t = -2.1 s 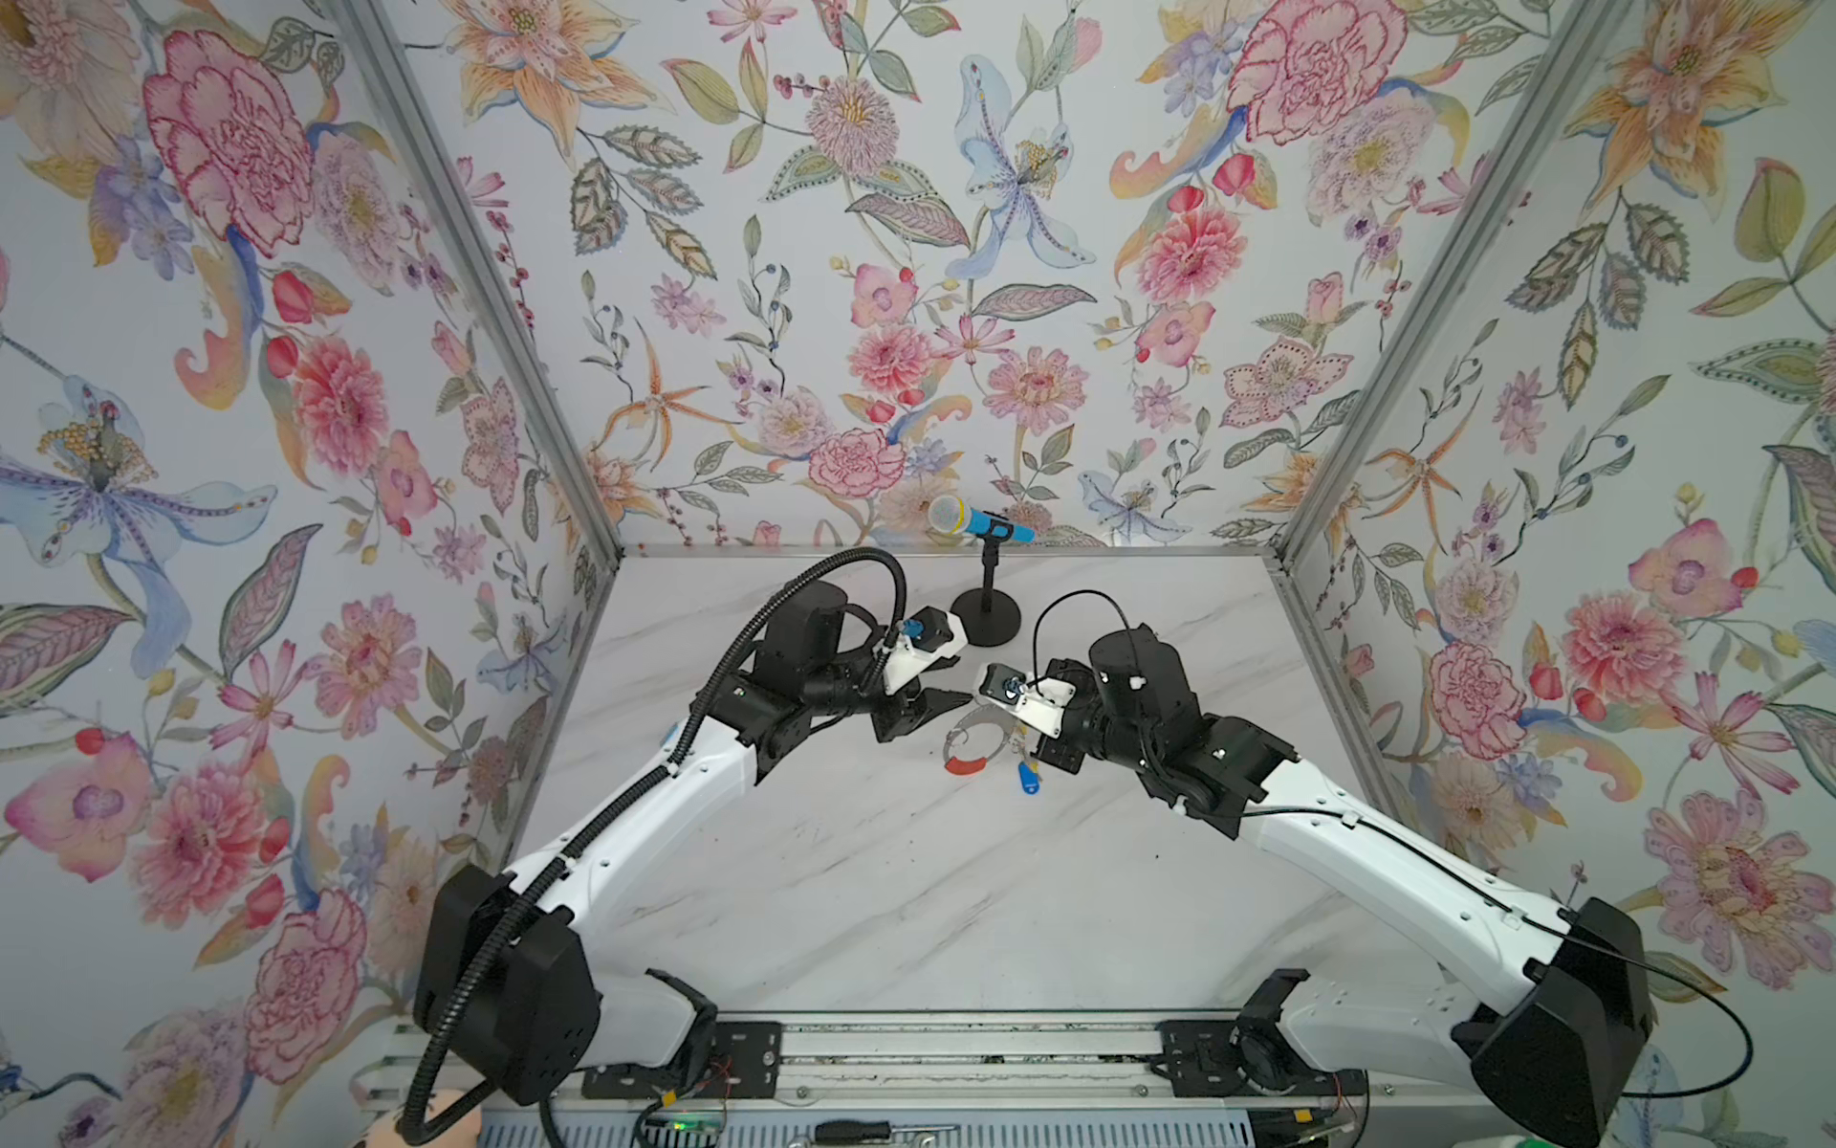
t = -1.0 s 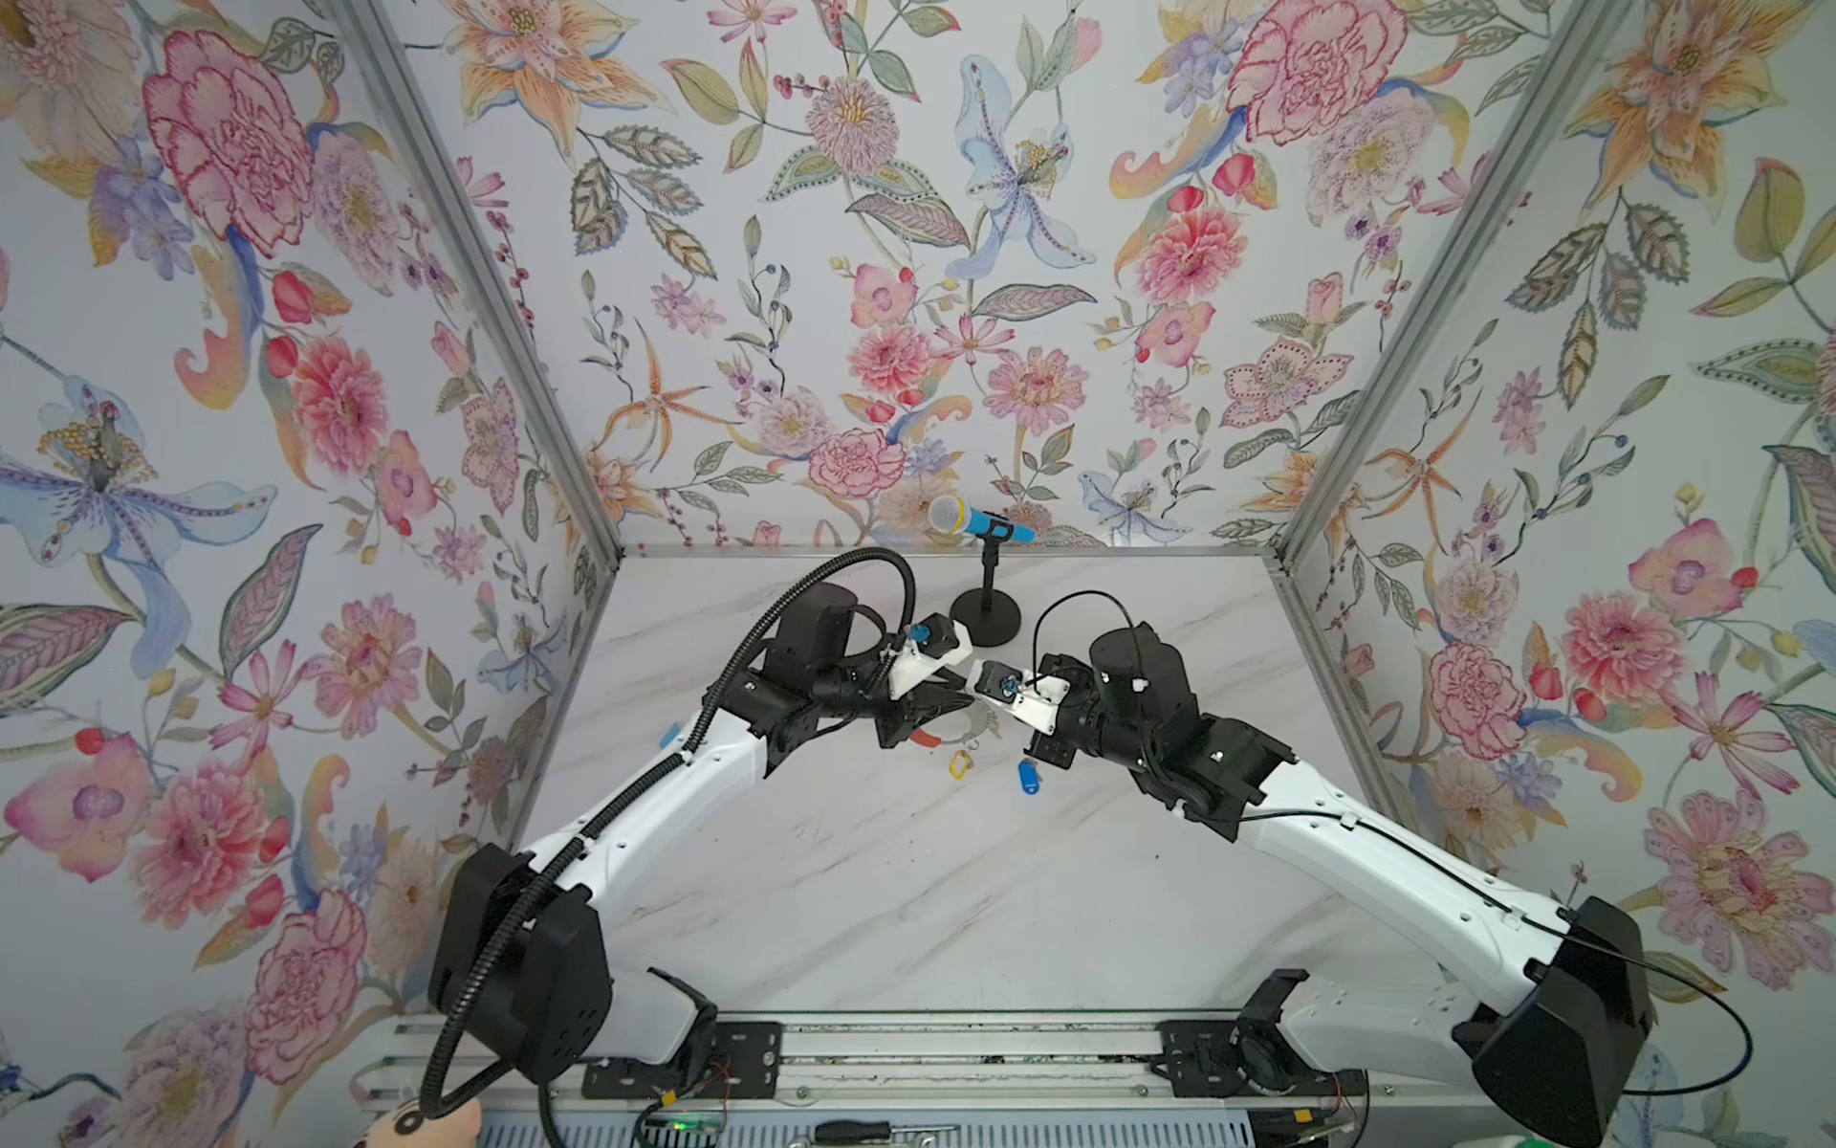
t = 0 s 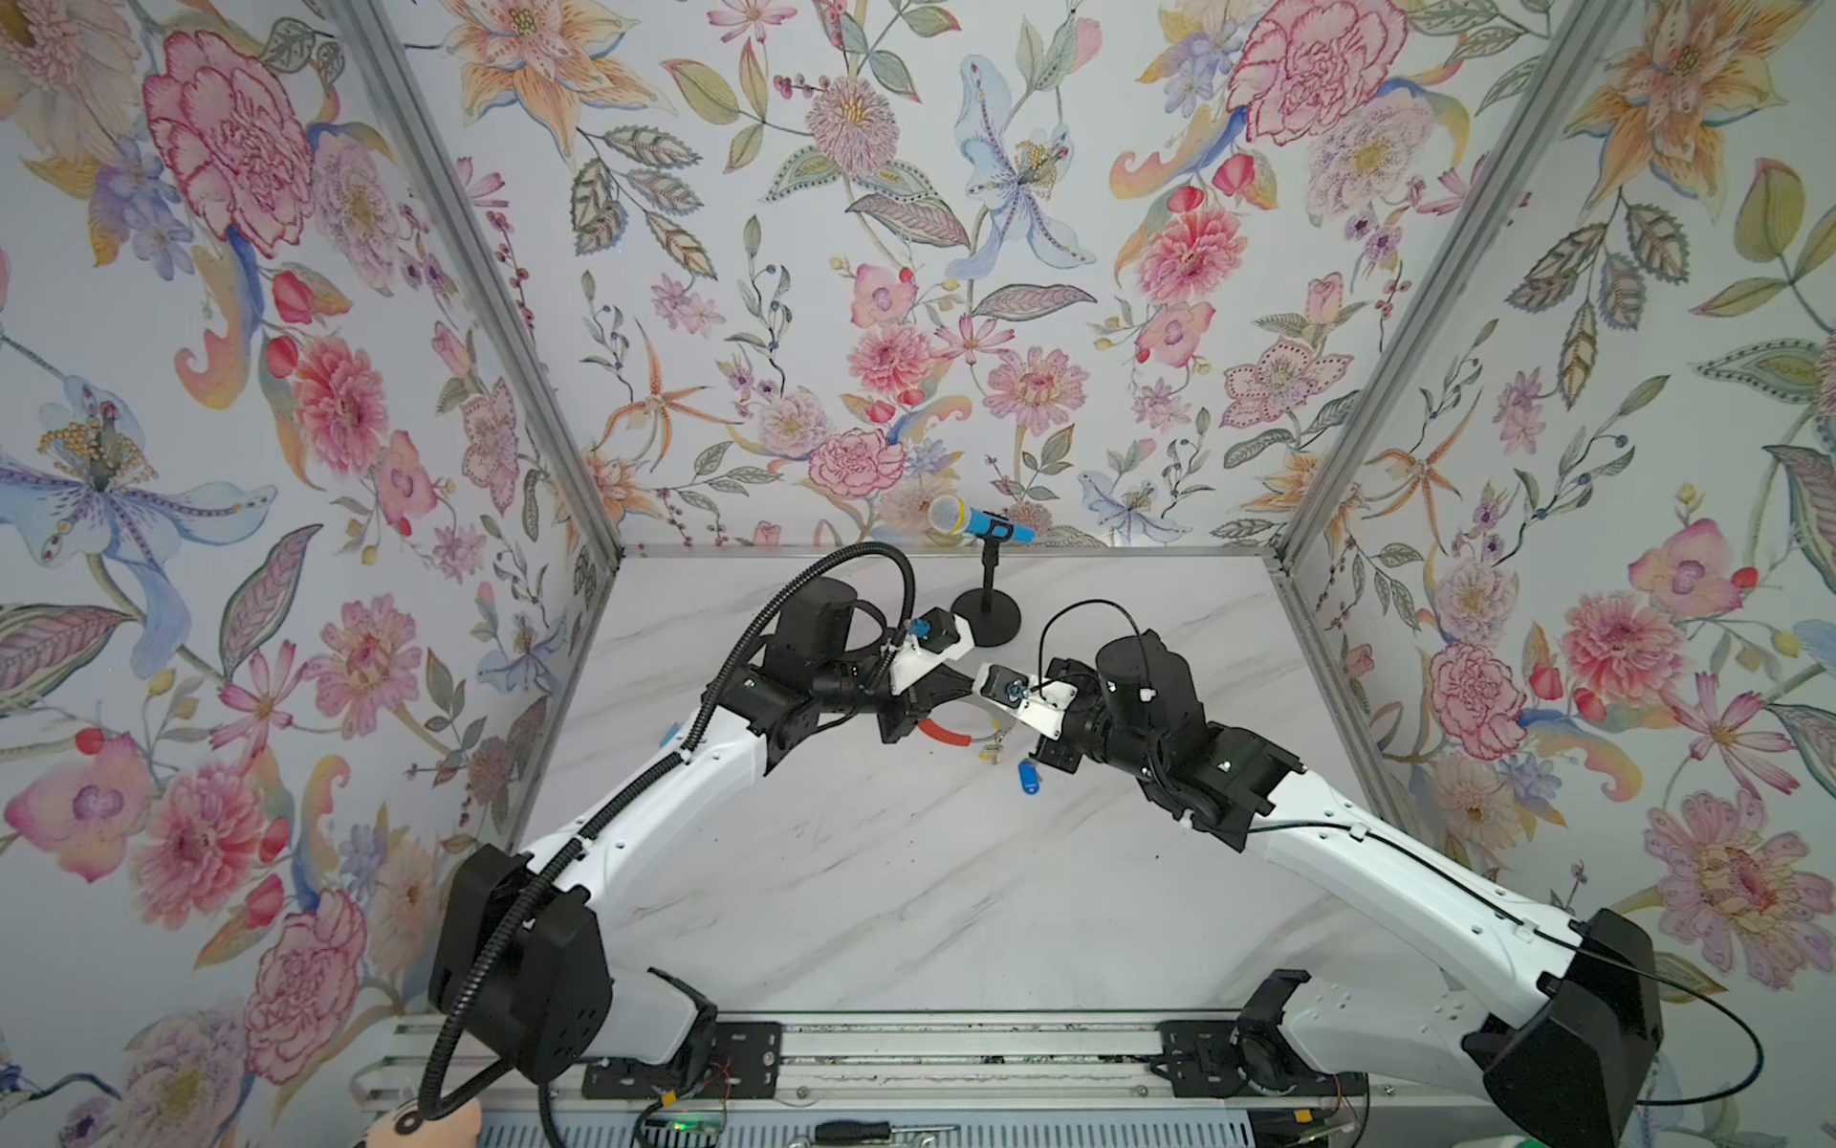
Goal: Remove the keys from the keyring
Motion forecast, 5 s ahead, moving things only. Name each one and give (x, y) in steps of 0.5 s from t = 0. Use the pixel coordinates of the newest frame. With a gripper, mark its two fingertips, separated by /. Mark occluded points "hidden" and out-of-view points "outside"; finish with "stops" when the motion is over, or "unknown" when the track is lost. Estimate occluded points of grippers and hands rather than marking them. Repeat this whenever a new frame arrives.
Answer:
large metal keyring with red grip: (961, 715) (961, 717) (974, 726) (993, 738) stops

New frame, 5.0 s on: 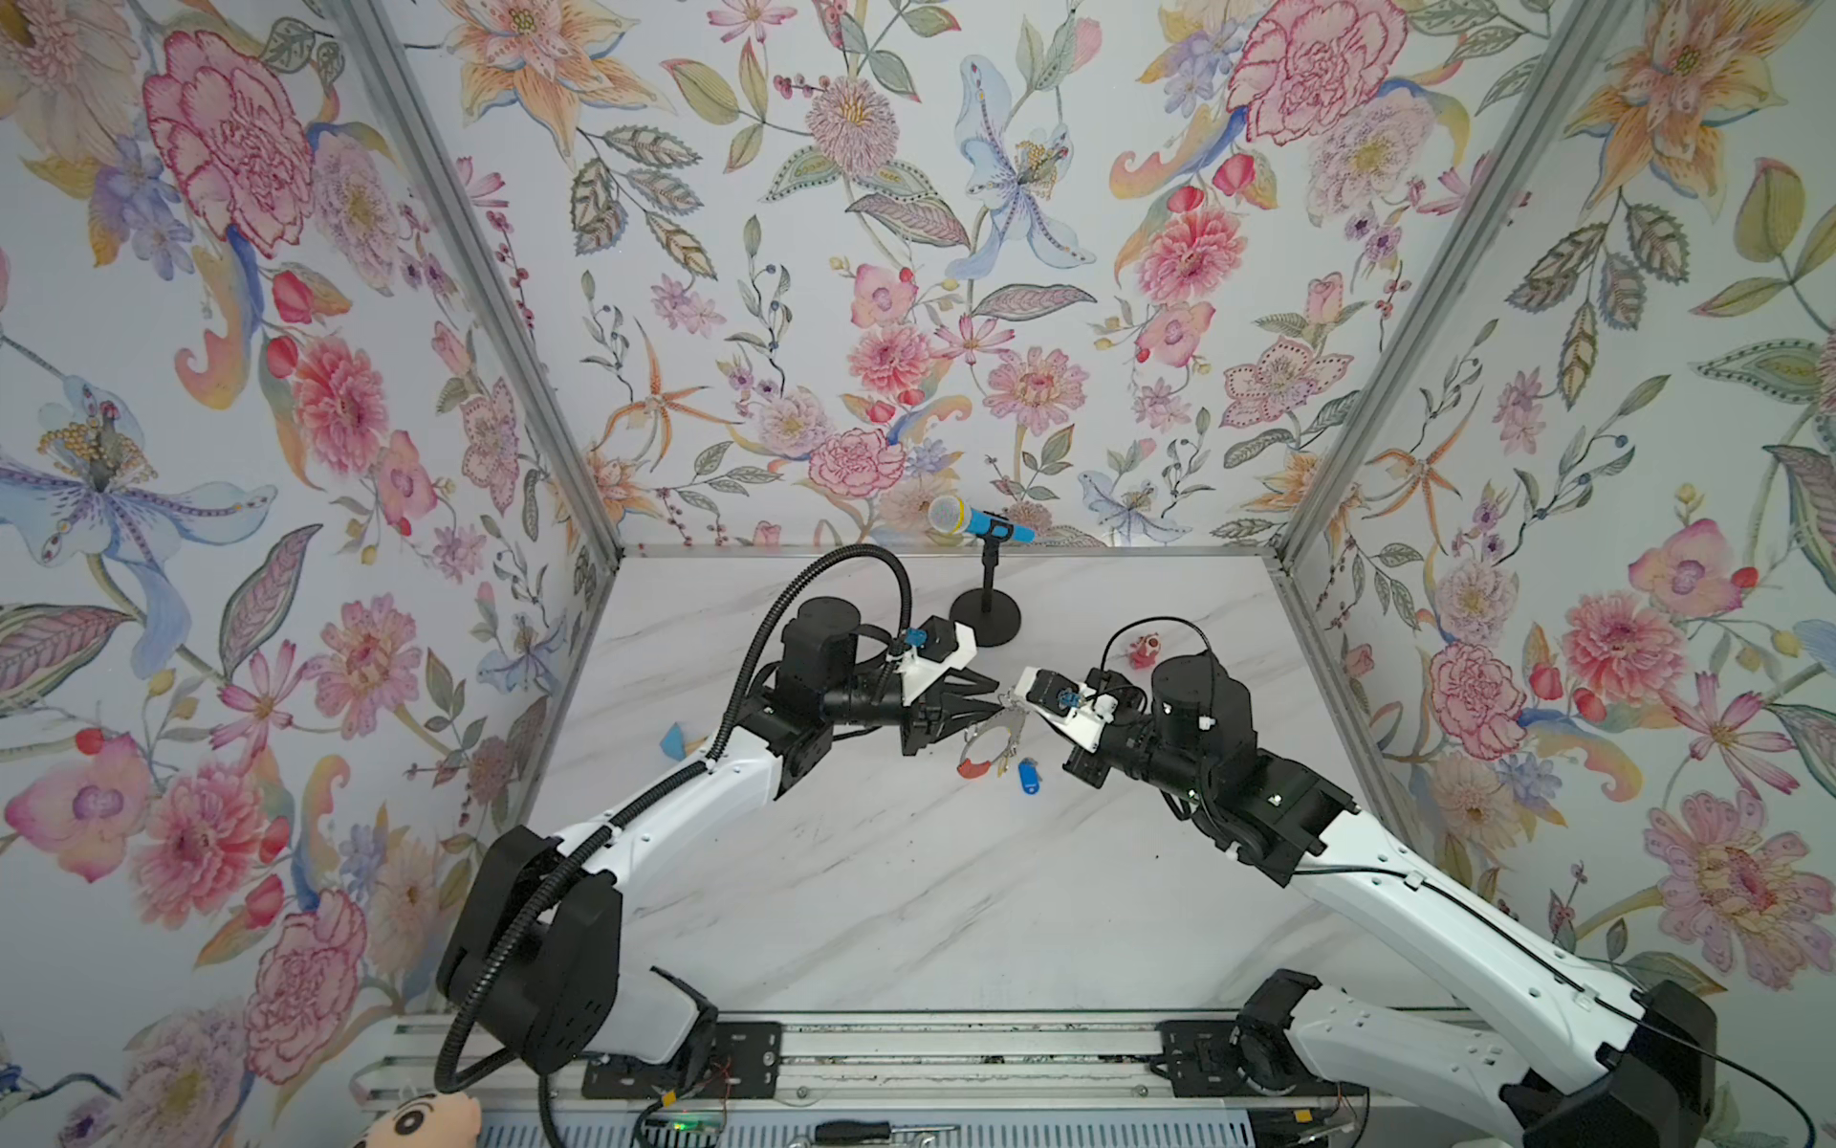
robot's left gripper: (998, 688)/(1002, 709) (1006, 701)/(1006, 701) (1002, 695)/(1002, 695) (999, 695)/(999, 695) (996, 707)/(996, 707) (997, 714)/(997, 714) stops

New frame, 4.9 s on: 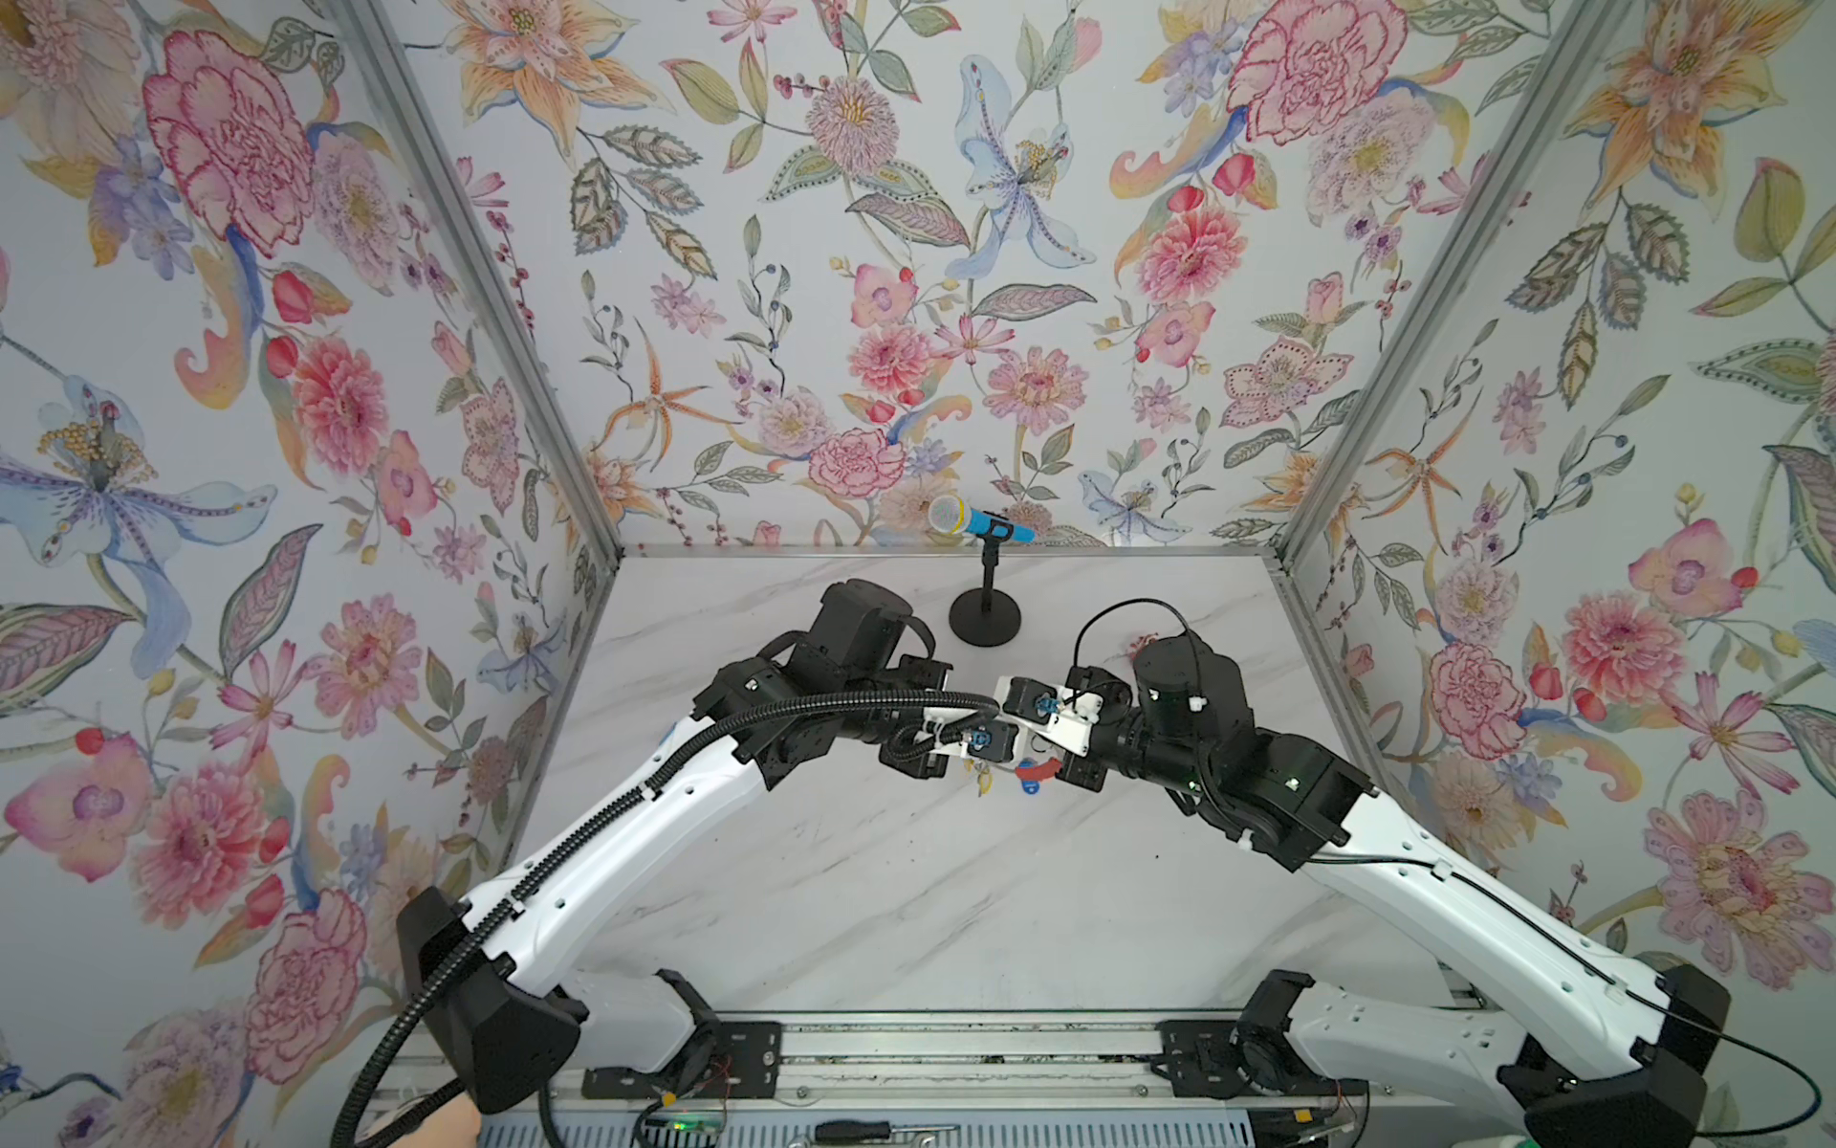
large metal keyring with red grip: (1024, 749) (1014, 754) (1007, 754) (998, 765) (995, 775) (1010, 768) (990, 766) (1001, 763) (1013, 761) (1018, 758) (993, 740)
key with yellow tag: (981, 778) (965, 775) (983, 772) (995, 776) (1007, 795) (1017, 812) (964, 772) (981, 775) (998, 778) (984, 772) (993, 761)
robot's left gripper: (993, 728)/(993, 728) (980, 718)/(980, 718) (979, 709)/(979, 713) (971, 681)/(973, 713) (985, 711)/(988, 740) (992, 721)/(994, 738) (996, 718)/(996, 719) (993, 715)/(993, 715) (1000, 718)/(1000, 719) (986, 714)/(989, 747) (973, 698)/(985, 732)

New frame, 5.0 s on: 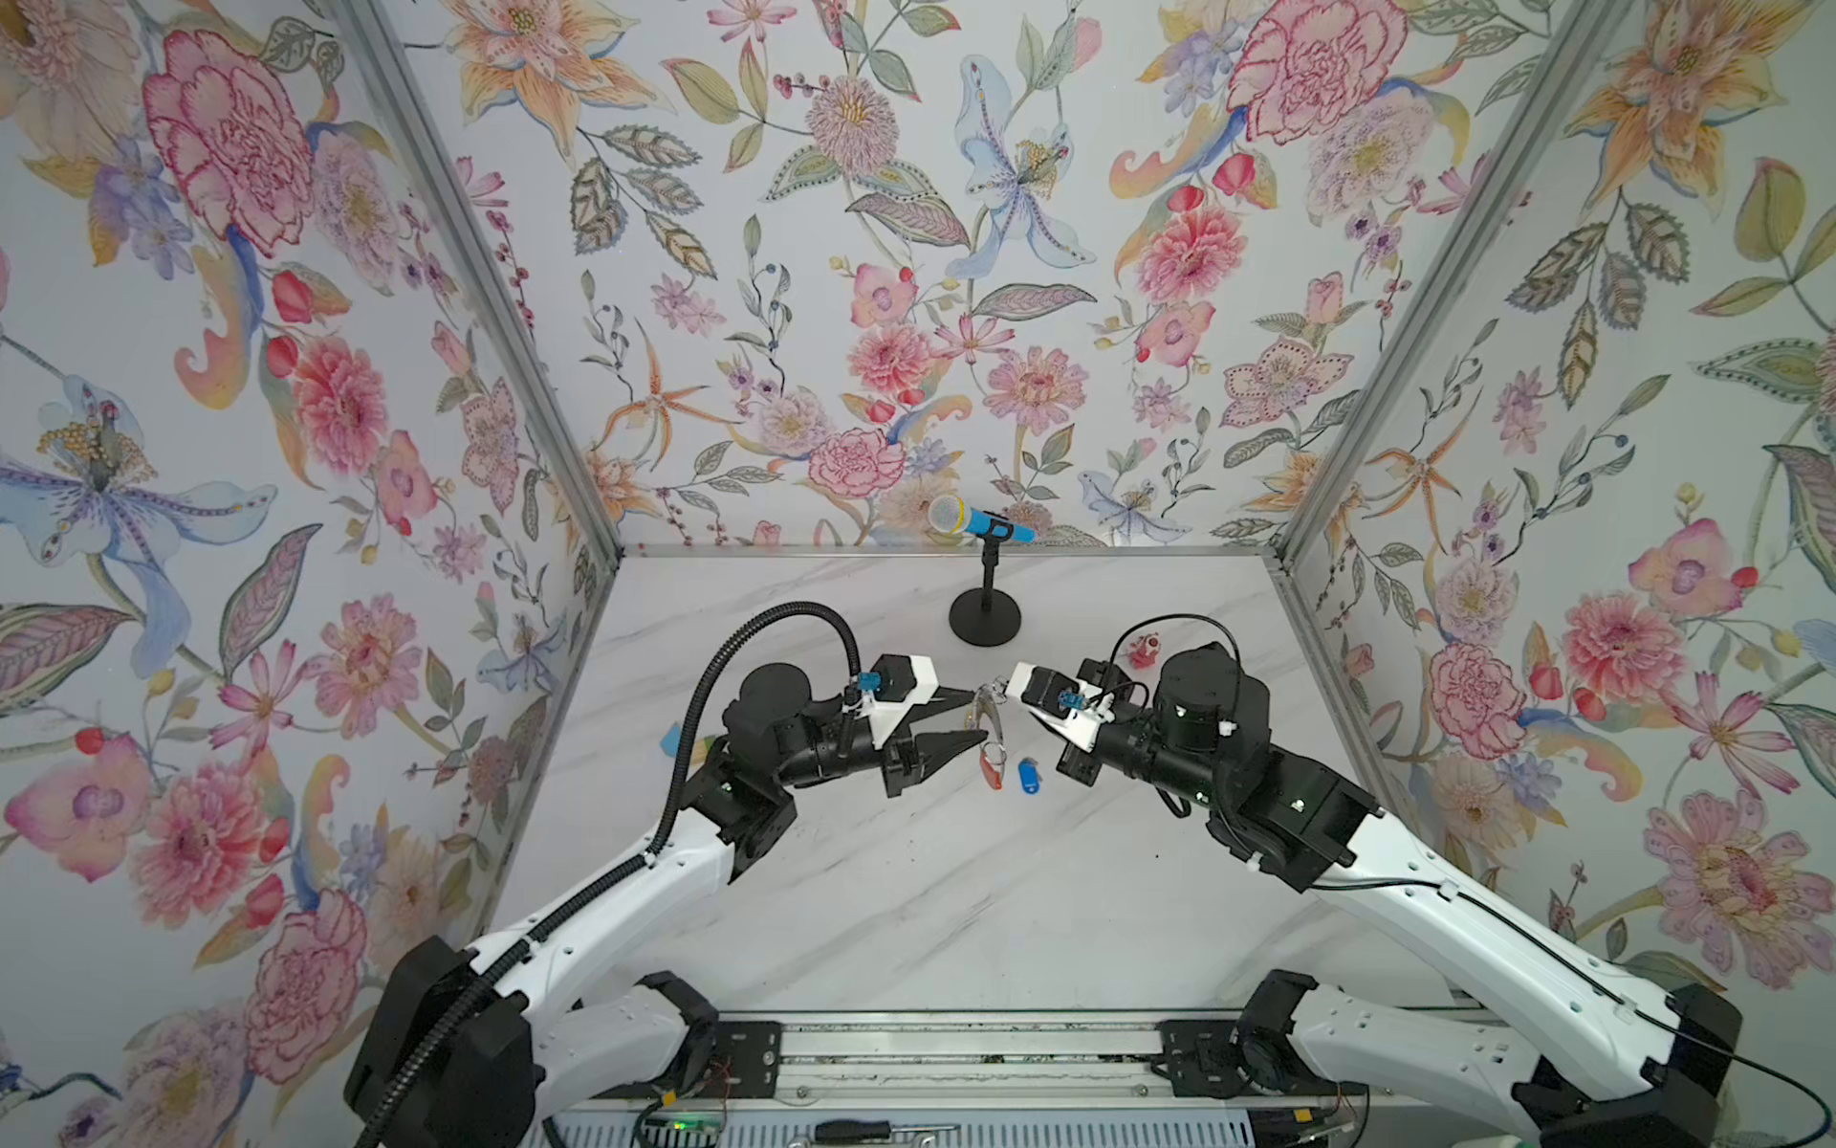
key with yellow tag: (993, 761) (978, 765) (985, 757) (961, 772) (981, 797) (983, 786) (978, 786) (980, 800) (966, 766) (1021, 783) (981, 746)
robot's left gripper: (973, 698)/(985, 732) (991, 694)/(997, 715) (1000, 712)/(1001, 713) (1003, 704)/(1003, 705) (997, 713)/(997, 713) (1002, 709)/(1002, 714) (989, 701)/(993, 741) (986, 706)/(994, 731) (986, 696)/(996, 728) (944, 691)/(957, 727) (954, 674)/(964, 700)

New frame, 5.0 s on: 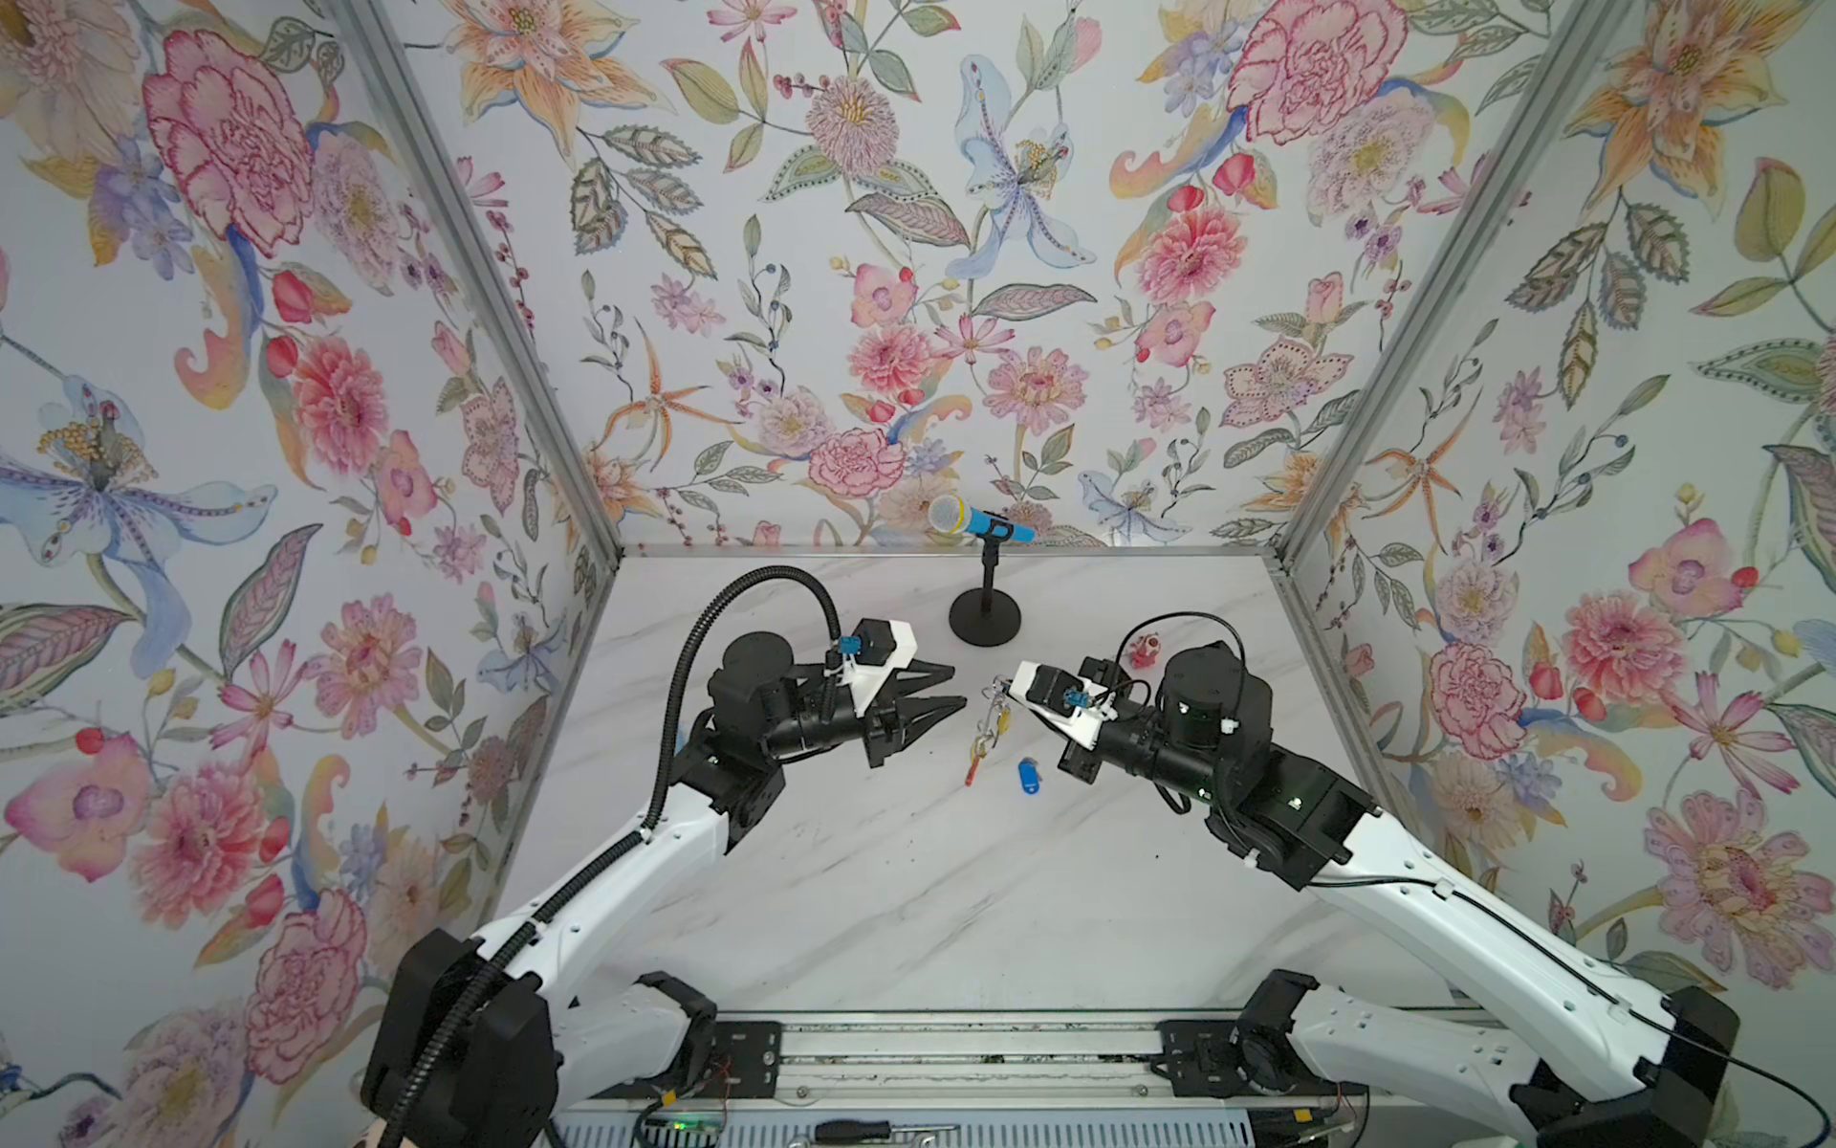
key with yellow tag: (981, 746) (955, 766) (981, 761) (964, 765) (971, 768) (985, 771) (950, 775) (962, 771) (972, 768) (982, 766) (991, 764)
robot's left gripper: (954, 674)/(963, 700) (987, 687)/(991, 705) (996, 701)/(996, 702) (990, 702)/(990, 702) (986, 722)/(986, 722) (986, 725)/(986, 725) (968, 697)/(973, 728) (975, 690)/(981, 711) (993, 697)/(996, 715) stops

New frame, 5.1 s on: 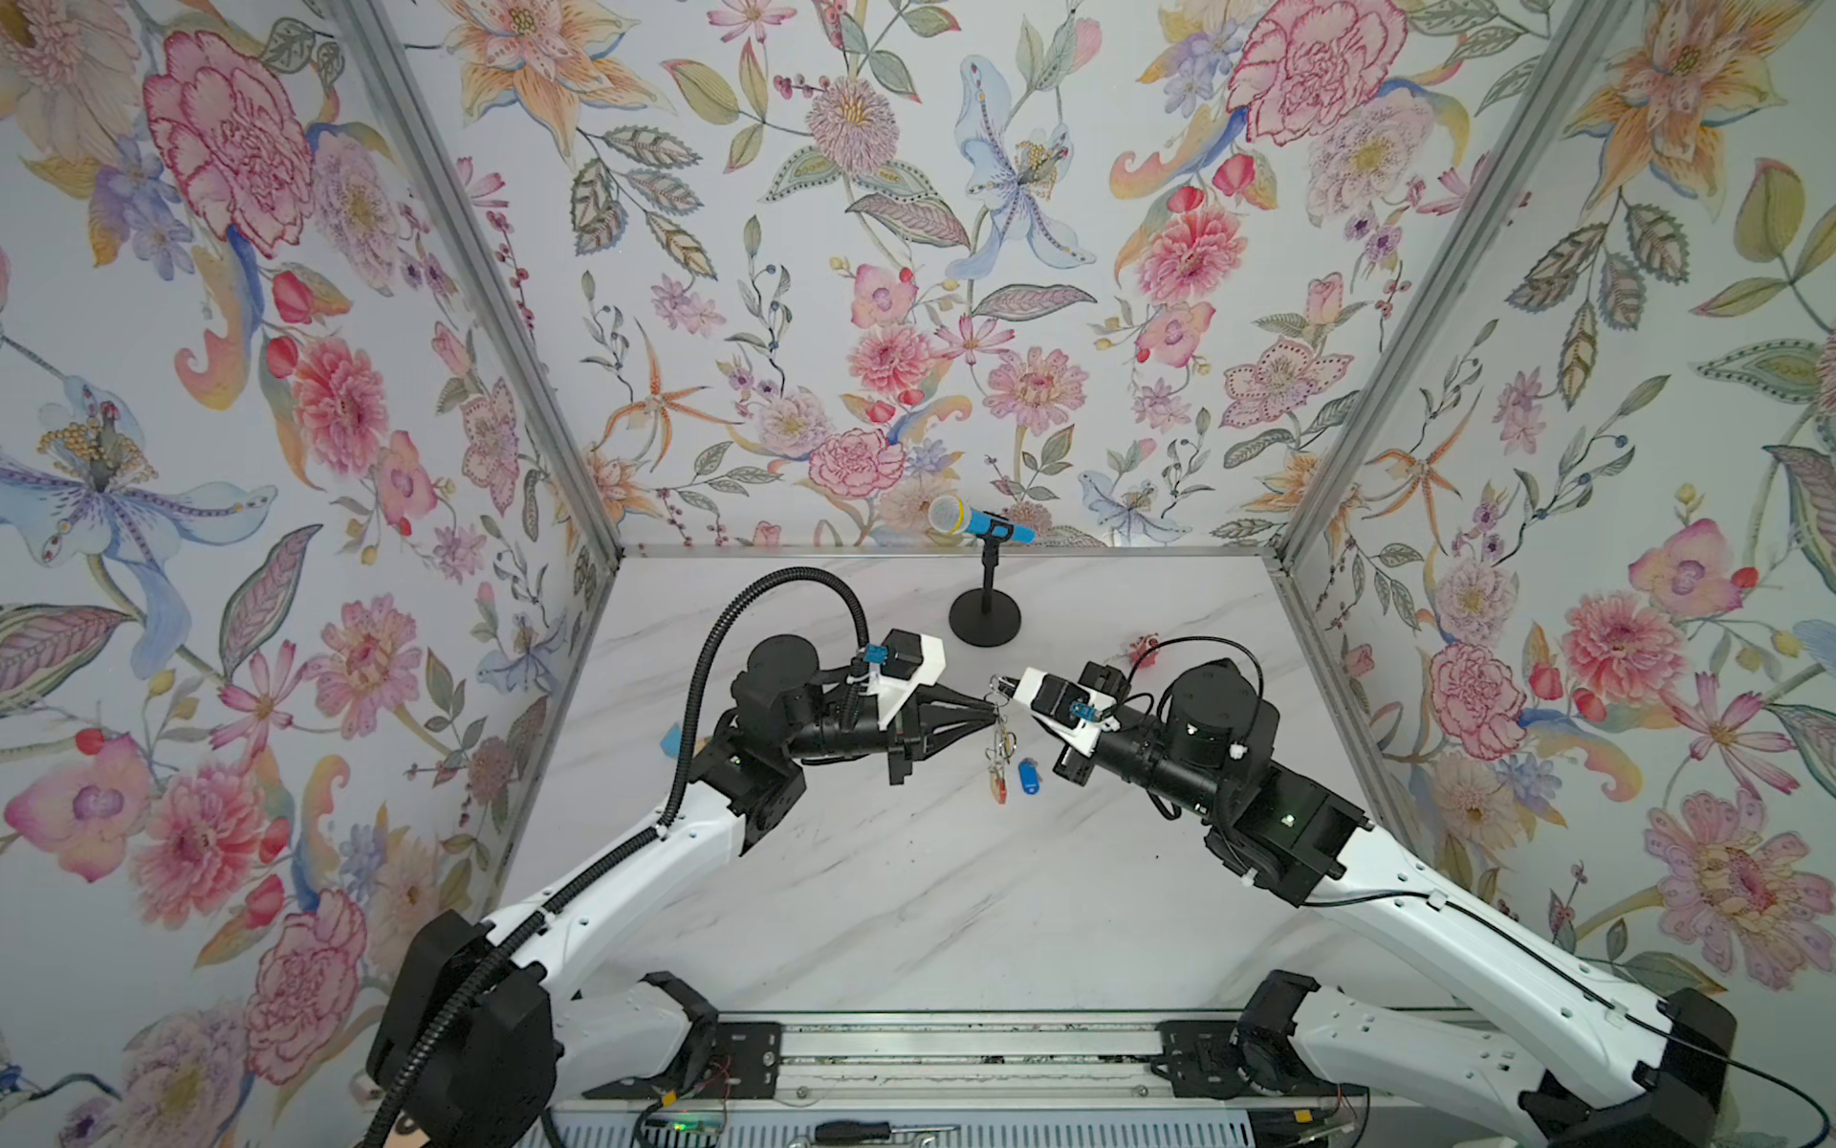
key with yellow tag: (993, 763) (981, 746) (975, 763) (970, 795) (987, 771) (987, 766) (978, 781) (973, 784) (987, 781) (987, 765) (992, 763)

